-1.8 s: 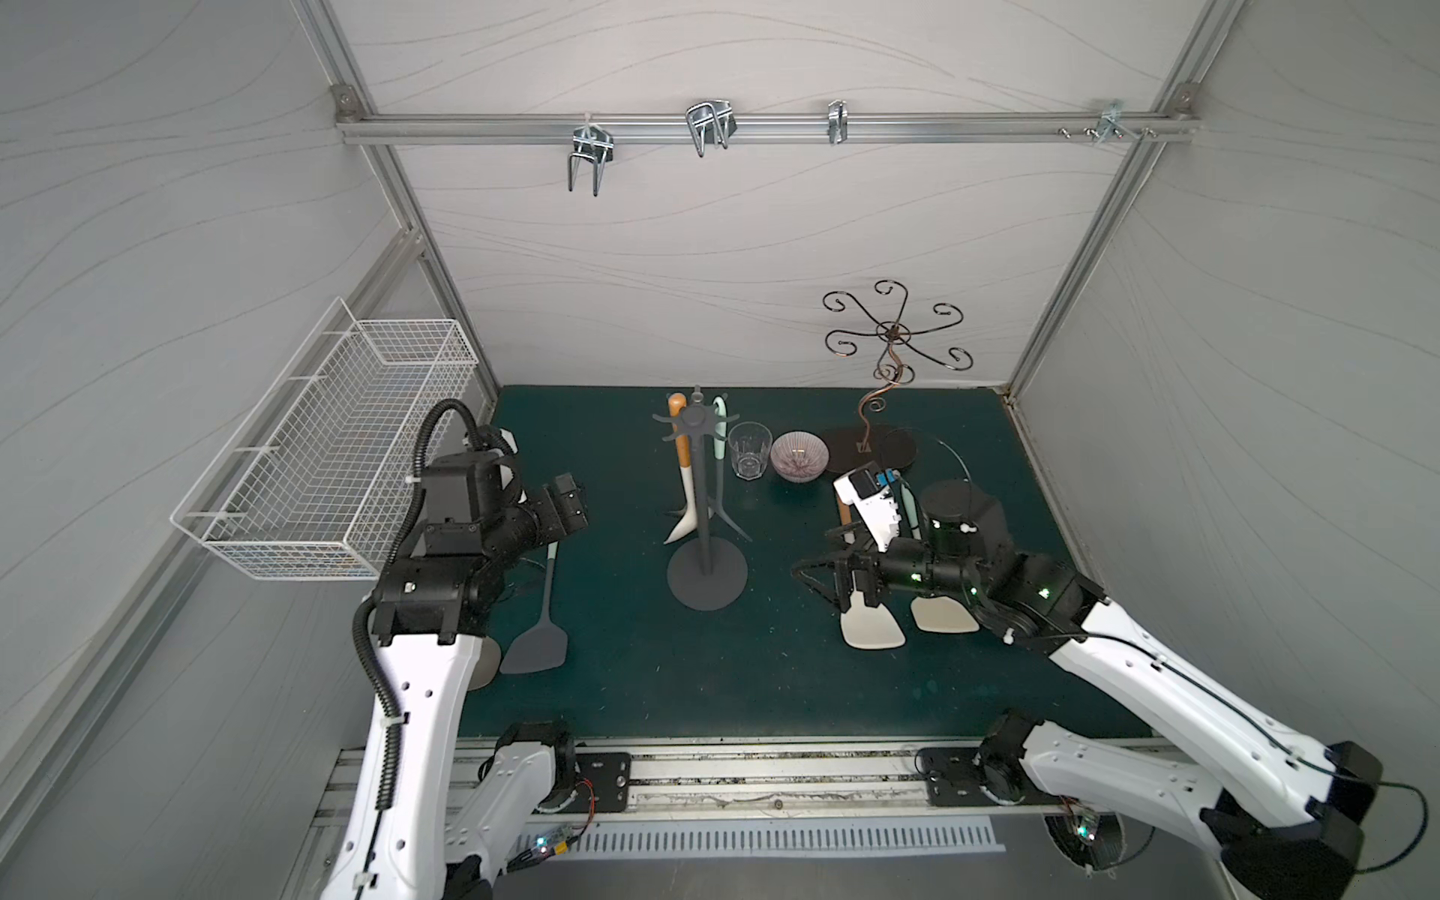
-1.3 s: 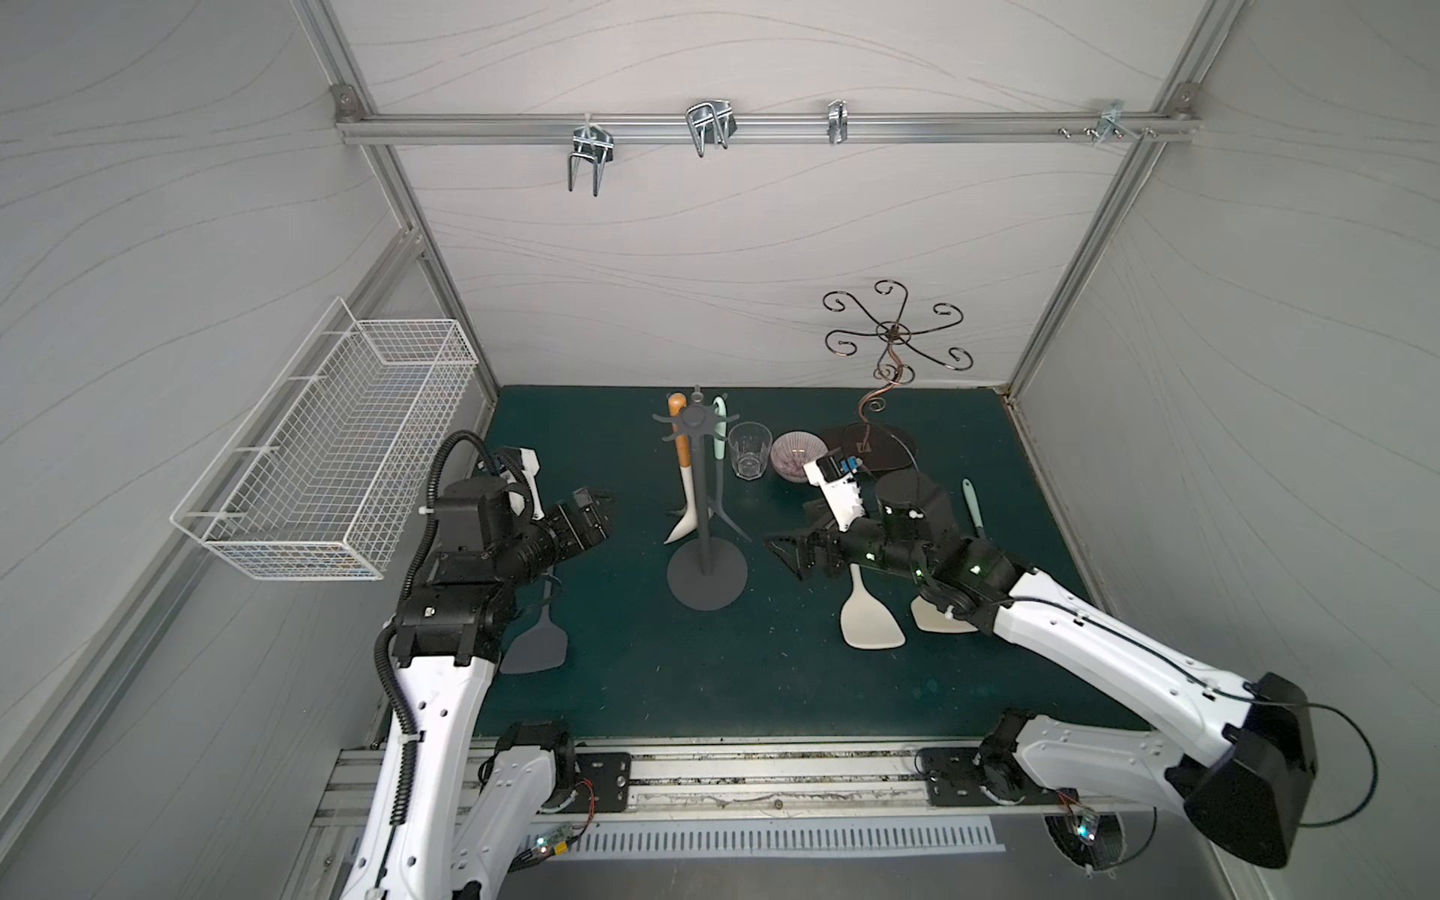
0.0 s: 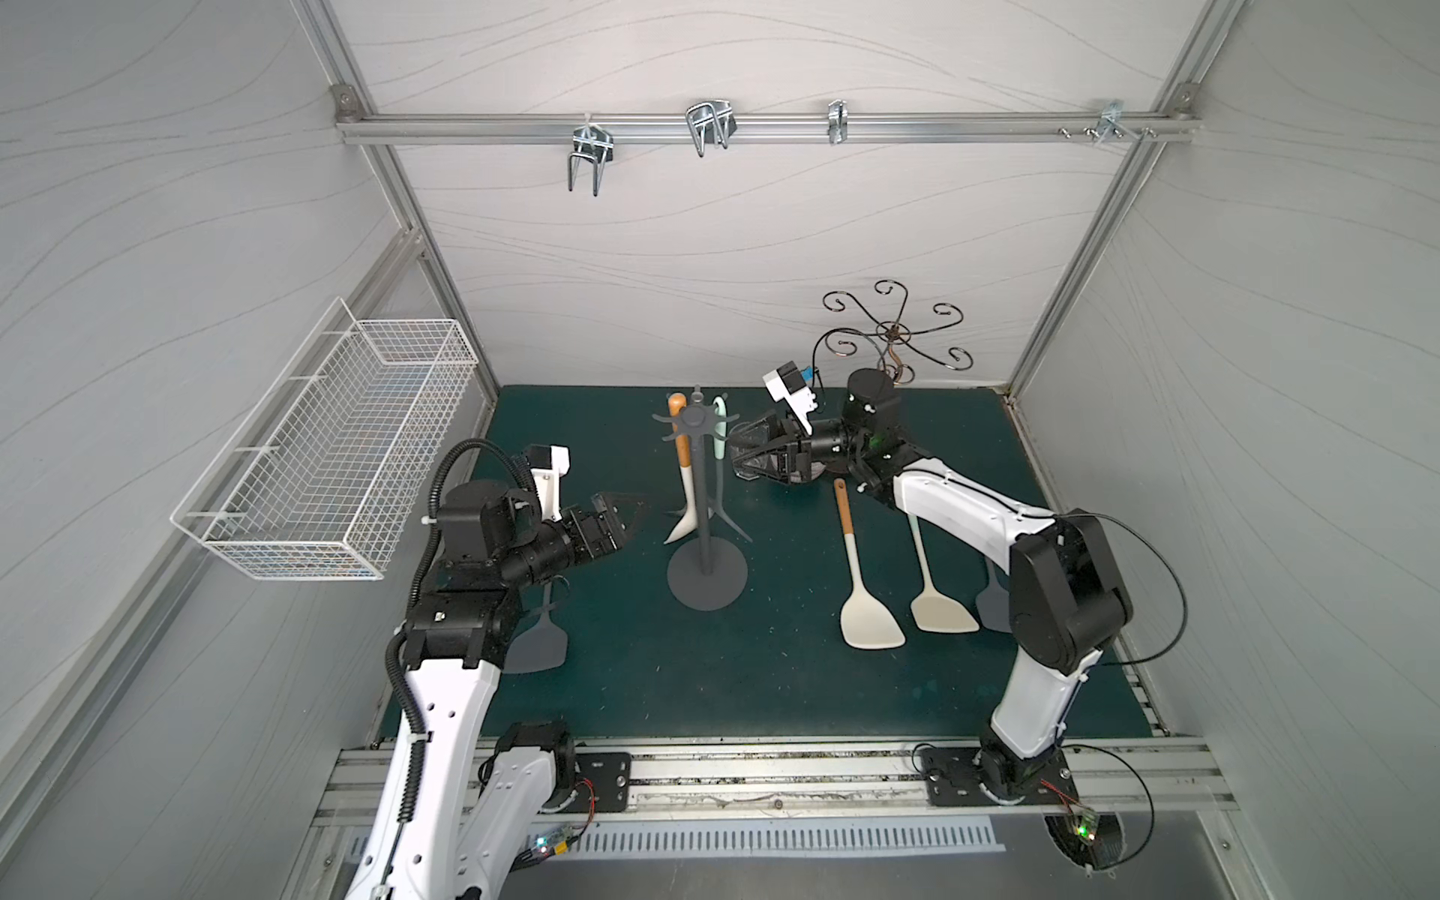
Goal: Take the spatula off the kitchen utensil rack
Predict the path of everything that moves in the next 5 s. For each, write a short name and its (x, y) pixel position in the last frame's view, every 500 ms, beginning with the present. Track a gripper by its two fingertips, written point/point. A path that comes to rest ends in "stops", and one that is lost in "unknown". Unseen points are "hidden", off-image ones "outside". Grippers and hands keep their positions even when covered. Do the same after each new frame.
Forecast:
grey spatula with mint handle: (724, 479) (724, 479) (725, 481) (730, 491) (734, 494) (740, 493) (747, 493) (755, 493) (766, 490) (778, 486) (792, 479)

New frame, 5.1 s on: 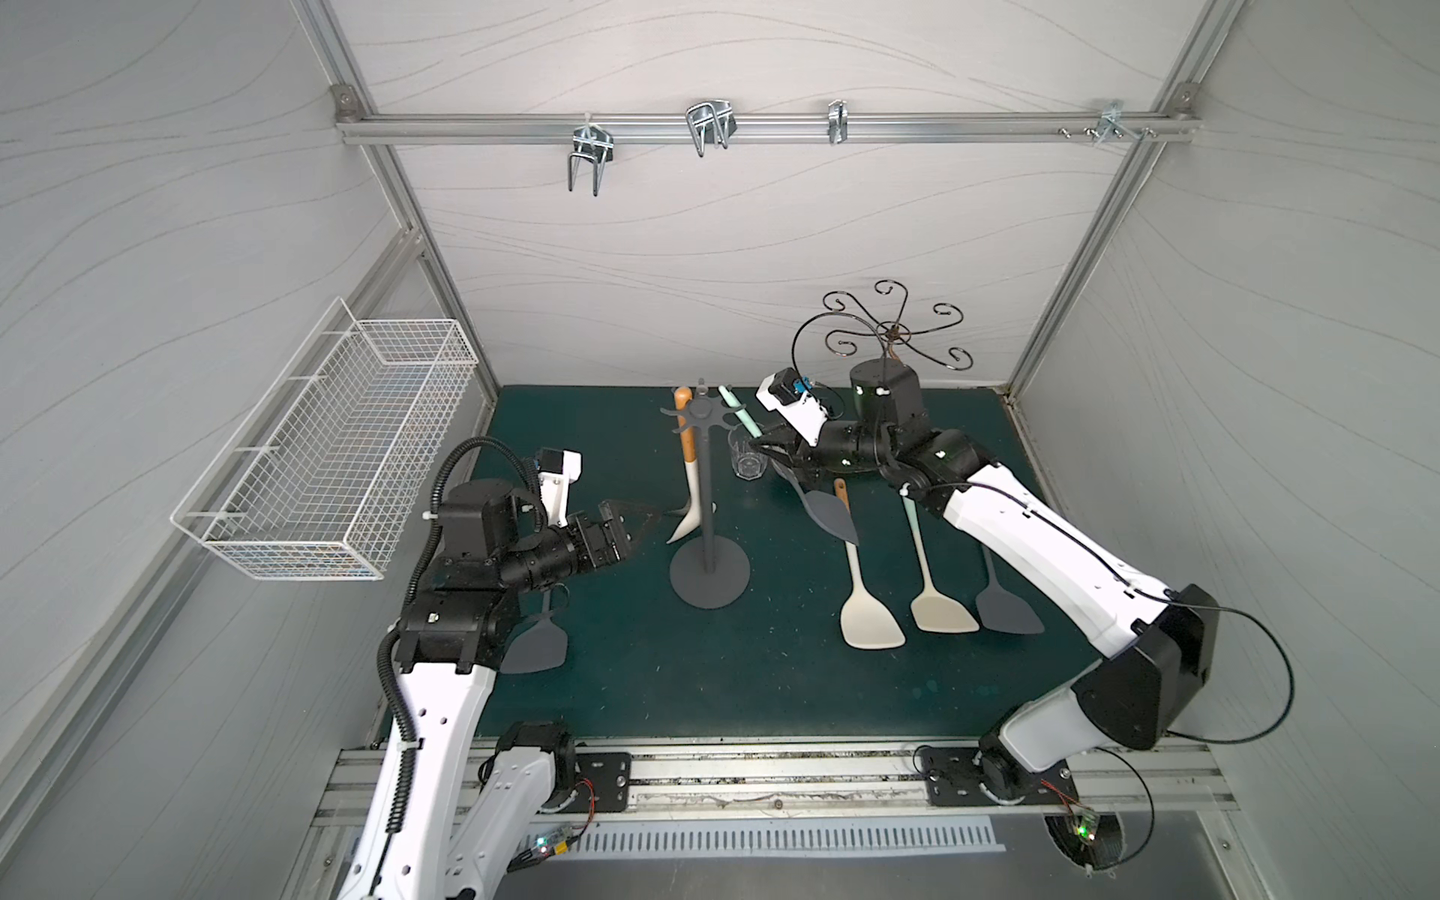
grey spatula with mint handle: (794, 477) (799, 477) (812, 461) (832, 508) (841, 563) (827, 584) (812, 578) stops
left gripper: (659, 529)/(648, 508) (662, 531)/(650, 508) (664, 533)/(652, 513) (650, 549)/(639, 526) (645, 558)/(634, 537) stops
right gripper: (754, 445)/(754, 439) (758, 443)/(760, 436) (778, 414)/(781, 405) (803, 443)/(814, 436) (828, 504)/(841, 504) (814, 526)/(828, 526) (802, 523)/(815, 523) stops

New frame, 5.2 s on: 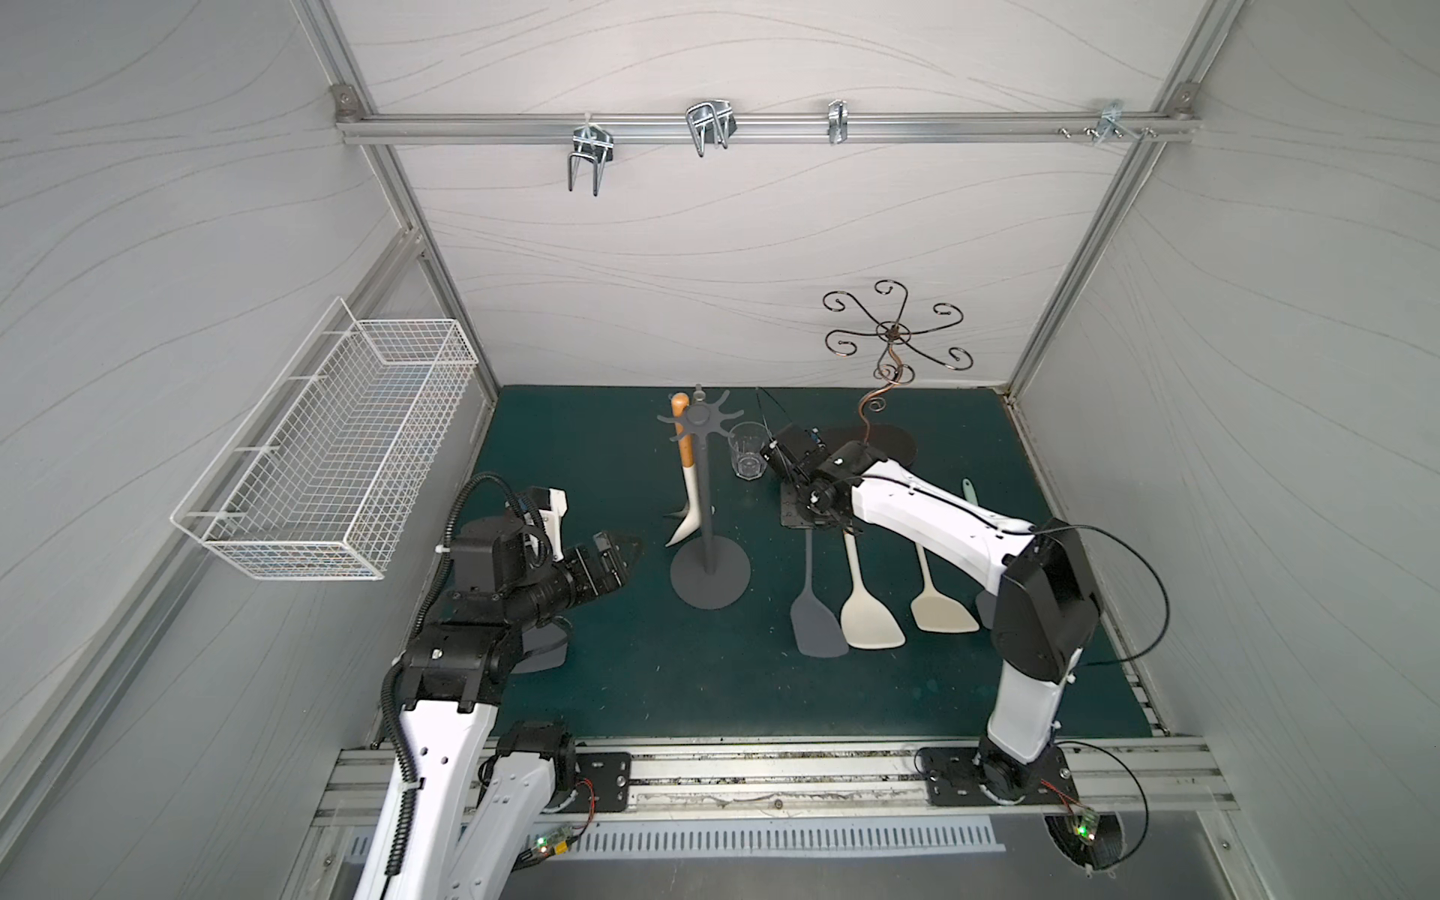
left gripper: (646, 553)/(634, 535) (646, 556)/(634, 538) (646, 556)/(634, 538) (646, 556)/(634, 538) (646, 556)/(634, 538) (645, 557)/(633, 538) (635, 562)/(624, 541) (618, 573)/(611, 550) (611, 585)/(607, 563) (629, 563)/(621, 542) (633, 514)/(617, 496)
right gripper: (803, 524)/(814, 524) (801, 526)/(812, 526) (788, 526)/(801, 526) (783, 526)/(796, 526) (781, 528)/(797, 528) (772, 533)/(805, 533) (773, 529)/(824, 529) (791, 526)/(829, 519) (809, 535)/(827, 520) (811, 554)/(824, 540) (783, 554)/(795, 541)

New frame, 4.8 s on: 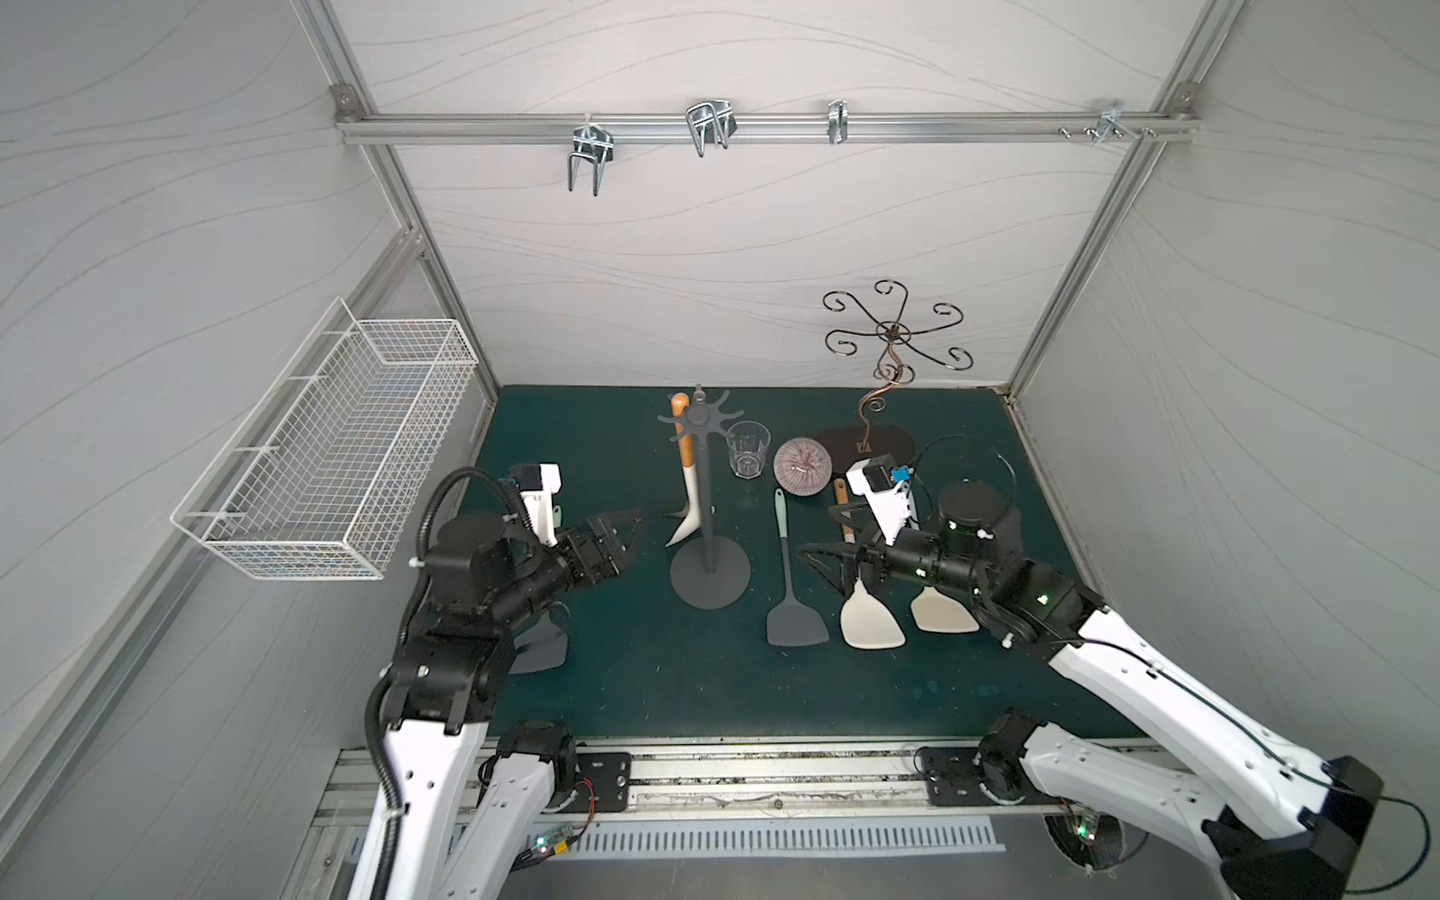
left gripper: (648, 529)/(639, 508) (610, 493)/(583, 477) (610, 493)/(573, 483) (610, 495)/(566, 488) (610, 499)/(565, 492) (611, 503)/(566, 496) (612, 507)/(567, 500) (613, 508)/(568, 502) (619, 504)/(574, 501) (628, 490)/(585, 486) (660, 496)/(643, 473)
right gripper: (799, 558)/(810, 544) (758, 549)/(772, 535) (725, 534)/(741, 520) (700, 520)/(720, 507) (695, 511)/(716, 500) (700, 506)/(717, 495) (705, 501)/(717, 490) (712, 492)/(722, 480) (717, 490)/(723, 471) (730, 501)/(736, 466) (770, 507)/(784, 470)

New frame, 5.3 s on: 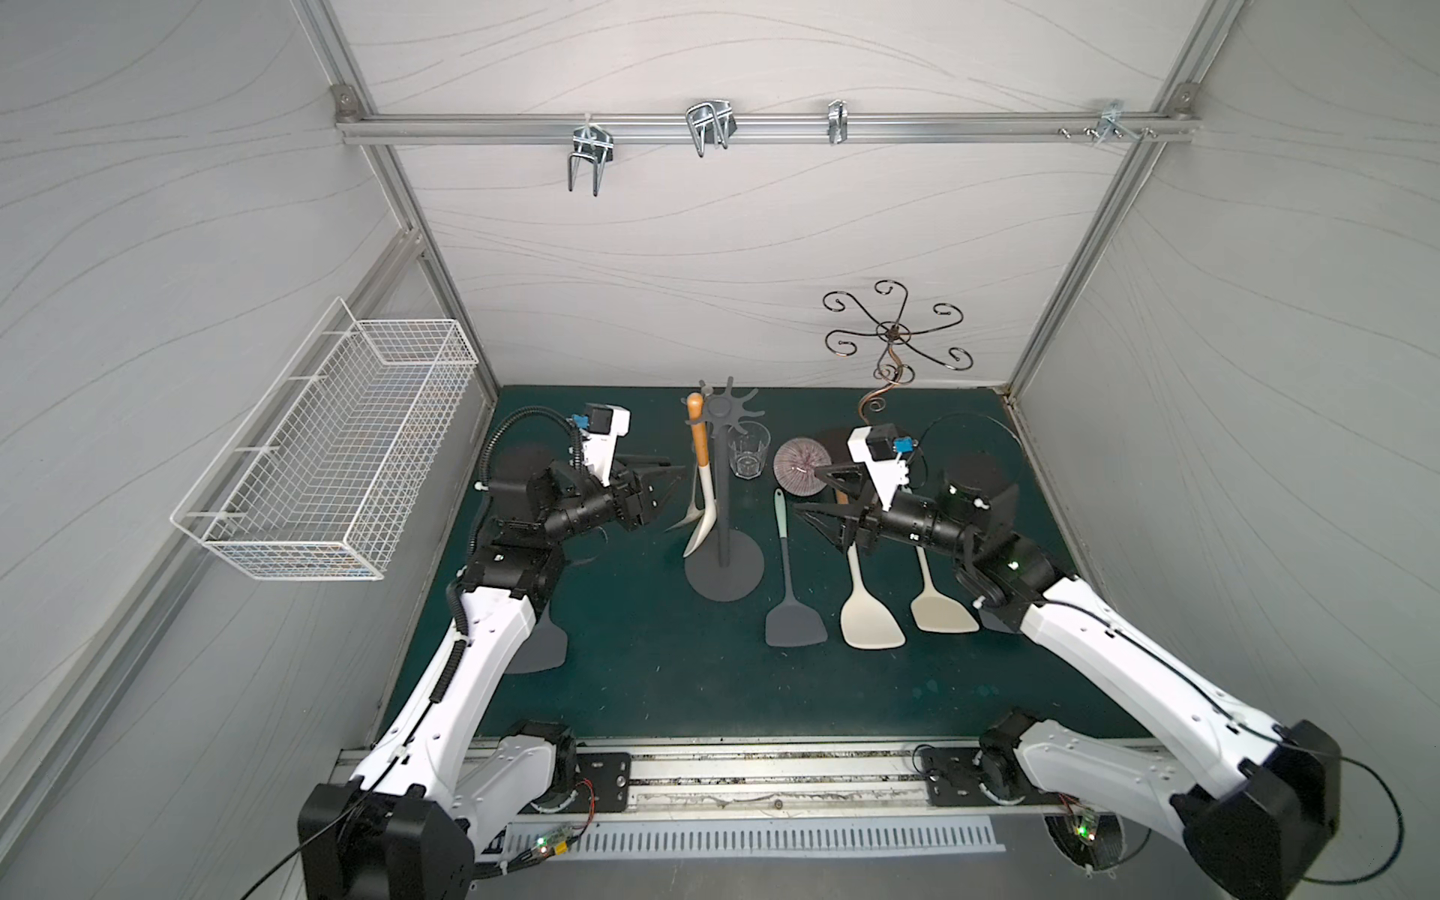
cream spatula with wooden handle: (702, 475) (702, 475) (702, 475) (702, 475) (702, 472) (700, 475) (692, 478) (685, 480) (665, 483) (636, 486) (602, 504)
left gripper: (680, 500)/(677, 466) (695, 495)/(686, 471) (708, 491)/(694, 473) (716, 486)/(702, 470) (718, 481)/(706, 475) (711, 481)/(704, 475) (704, 484)/(696, 477) (696, 487)/(687, 479) (676, 486)/(666, 479) (649, 483)/(637, 478) (614, 494)/(600, 491)
right gripper: (794, 511)/(812, 472) (806, 523)/(825, 487) (811, 530)/(832, 494) (808, 526)/(832, 490) (806, 529)/(832, 495) (803, 529)/(830, 497) (803, 529)/(830, 497) (803, 529)/(830, 497) (803, 529)/(831, 498) stops

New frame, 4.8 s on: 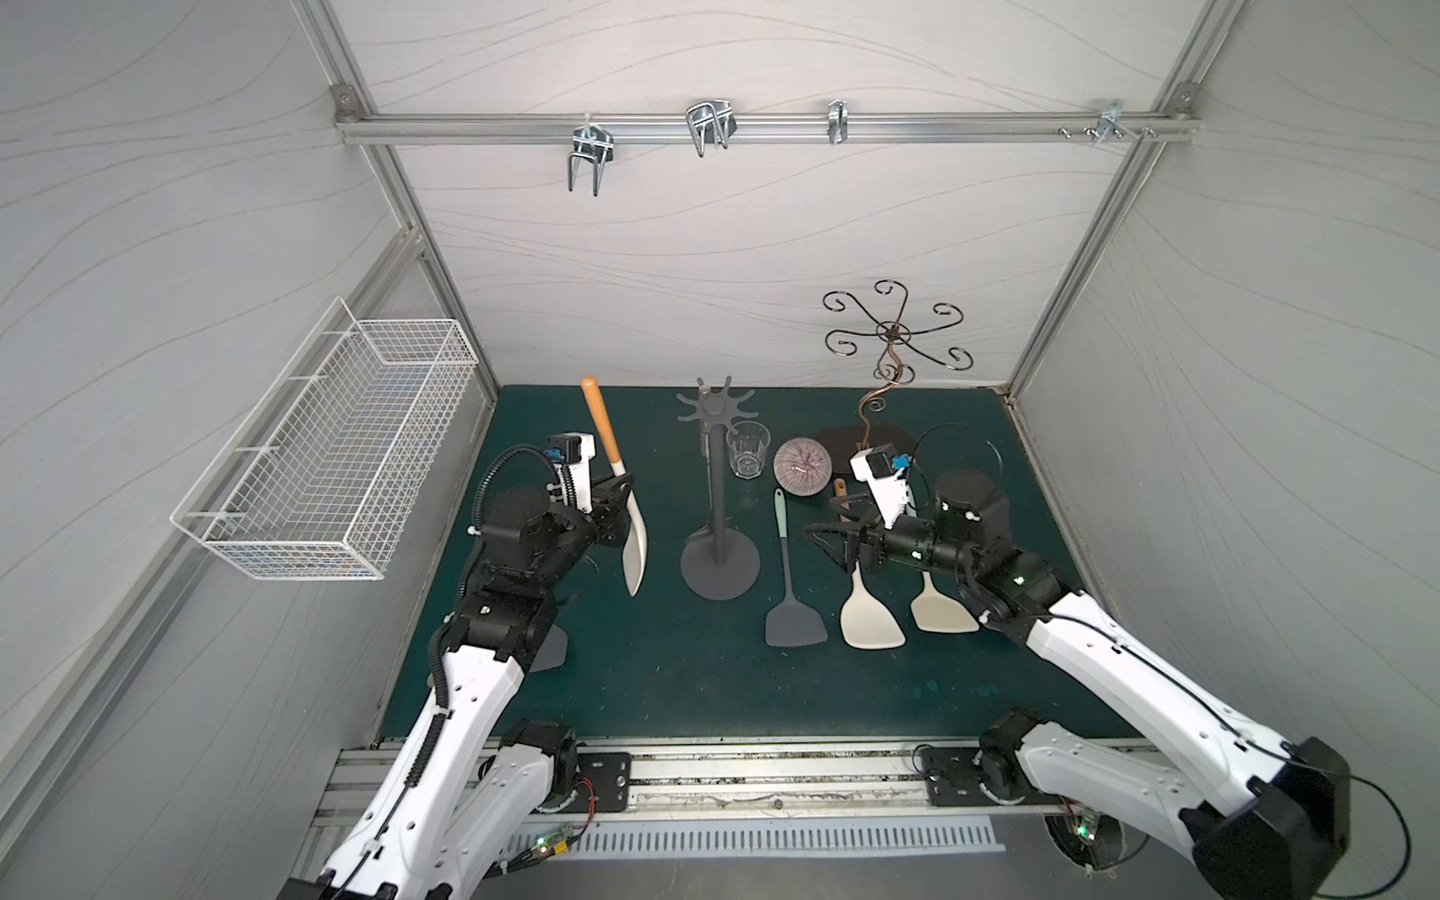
cream spatula with wooden handle: (619, 488) (576, 526) (578, 581) (588, 590) (602, 583) stops
left gripper: (632, 481)/(619, 477) (587, 513)/(572, 513) (588, 553)/(572, 553) (605, 546)/(589, 546) (622, 534)/(606, 534) (626, 538)/(610, 538) (630, 542)/(614, 542) (632, 542)/(614, 542) (644, 547)/(608, 542) (641, 522)/(609, 509) (638, 498)/(611, 477)
right gripper: (803, 531)/(832, 500) (814, 549)/(846, 517) (814, 557)/(848, 525) (814, 561)/(848, 529) (815, 563)/(849, 531) (816, 564)/(849, 532) (817, 565)/(850, 533) (819, 565)/(850, 533) (819, 565)/(850, 533) (813, 559)/(845, 528) (808, 553)/(839, 522)

